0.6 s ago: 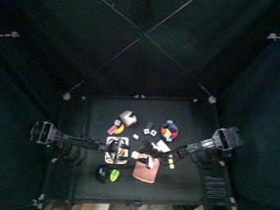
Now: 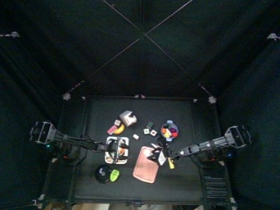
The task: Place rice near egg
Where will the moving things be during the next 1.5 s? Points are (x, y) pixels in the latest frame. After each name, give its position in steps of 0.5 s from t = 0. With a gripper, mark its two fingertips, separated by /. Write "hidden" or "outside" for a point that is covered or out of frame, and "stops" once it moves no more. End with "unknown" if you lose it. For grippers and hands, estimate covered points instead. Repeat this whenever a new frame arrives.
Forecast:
white rice piece: (147, 153) (160, 158) (165, 160) (166, 160)
right gripper: (147, 157)/(151, 151) (158, 161)/(163, 156) (162, 163)/(168, 158) (163, 163)/(168, 158)

